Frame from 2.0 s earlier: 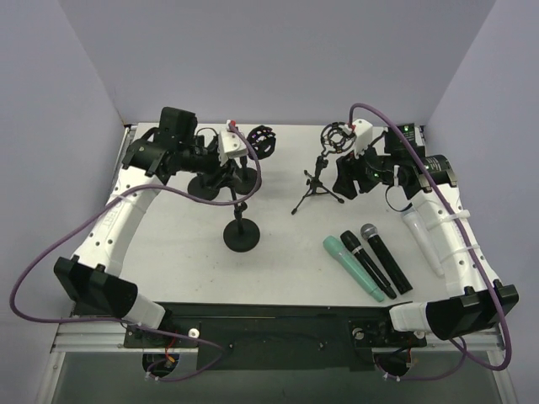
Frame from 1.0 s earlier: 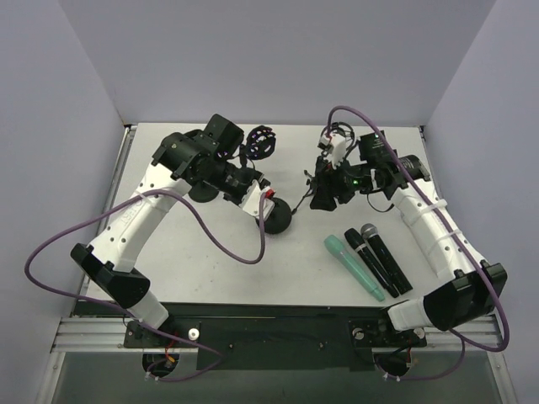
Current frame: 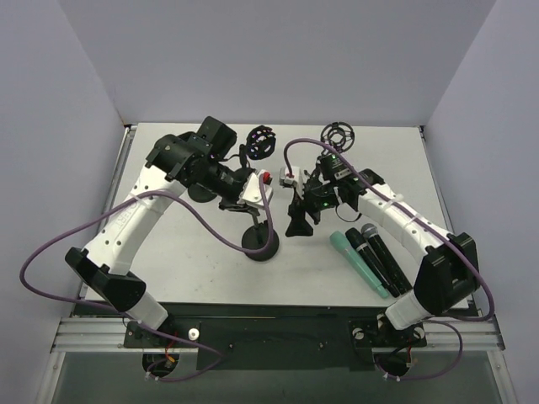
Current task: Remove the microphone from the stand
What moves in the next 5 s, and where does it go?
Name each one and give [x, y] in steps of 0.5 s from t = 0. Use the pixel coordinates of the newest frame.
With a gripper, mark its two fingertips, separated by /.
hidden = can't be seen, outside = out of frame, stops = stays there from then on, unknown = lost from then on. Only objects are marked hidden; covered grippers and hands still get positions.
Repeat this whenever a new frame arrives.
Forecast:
robot's left gripper: [263, 207]/[260, 214] [262, 216]/[258, 223] [260, 217]/[256, 224] [258, 218]/[255, 225] [252, 209]/[252, 216] [256, 200]/[257, 206] [255, 199]/[256, 205] [255, 205]/[256, 211] [254, 210]/[255, 216] stops
robot's right gripper: [286, 234]/[288, 215] [272, 239]/[271, 222] [268, 234]/[268, 228] [266, 230]/[265, 226] [264, 231]/[264, 226] [275, 229]/[276, 205] [288, 208]/[296, 183] [275, 225]/[285, 223] [259, 223]/[267, 226] [260, 228]/[267, 232] [264, 230]/[267, 231]

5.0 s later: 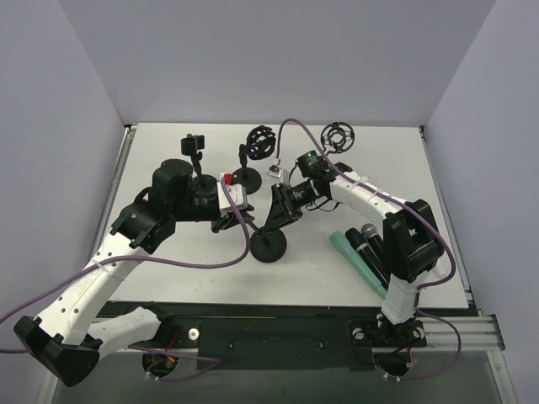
black round-base microphone stand with clip: [262, 235] [266, 234] [256, 227] [256, 227] [254, 227] [253, 228] [253, 228] [254, 228] [260, 232] stops
robot's left gripper: [253, 209]/[254, 216] [248, 202]/[250, 208] [247, 195]/[249, 200] [247, 194]/[249, 200] [246, 195]/[249, 200] [245, 196]/[247, 202] [245, 197]/[247, 203] [245, 197]/[247, 203] [248, 199]/[250, 204] [249, 193]/[251, 198] [250, 190]/[253, 195]
robot's right gripper: [265, 230]/[268, 231] [266, 228]/[267, 222] [268, 230]/[266, 217] [283, 215]/[287, 196] [269, 228]/[279, 225] [250, 218]/[257, 224] [251, 219]/[258, 228] [256, 221]/[260, 225] [265, 229]/[267, 230] [264, 223]/[265, 220] [279, 225]/[278, 213]

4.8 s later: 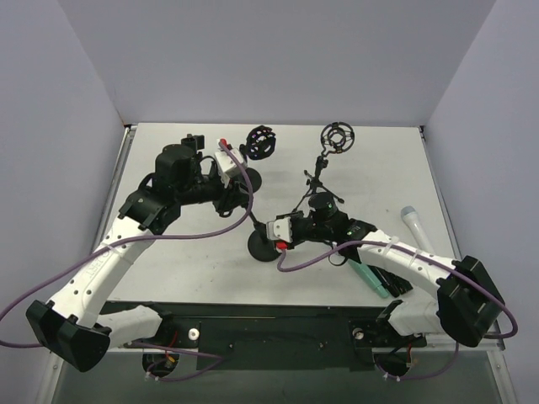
black round-base microphone stand with clip: [260, 230] [265, 226] stops
robot's left gripper: [250, 191]/[252, 196] [253, 187]/[256, 191] [272, 180]/[275, 185] [280, 196]/[280, 196] [288, 191]/[291, 198] [253, 134]/[266, 151] [242, 159]/[249, 171] [245, 175]/[251, 186] [263, 170]/[269, 179] [266, 178]/[271, 185] [263, 194]/[269, 203]
robot's right gripper: [272, 231]/[271, 221] [301, 204]/[302, 187] [320, 197]/[327, 179] [326, 199]/[336, 182] [324, 204]/[341, 183] [301, 215]/[316, 200] [279, 230]/[286, 217] [274, 226]/[280, 212] [292, 226]/[301, 208] [300, 227]/[311, 210] [300, 227]/[311, 211]

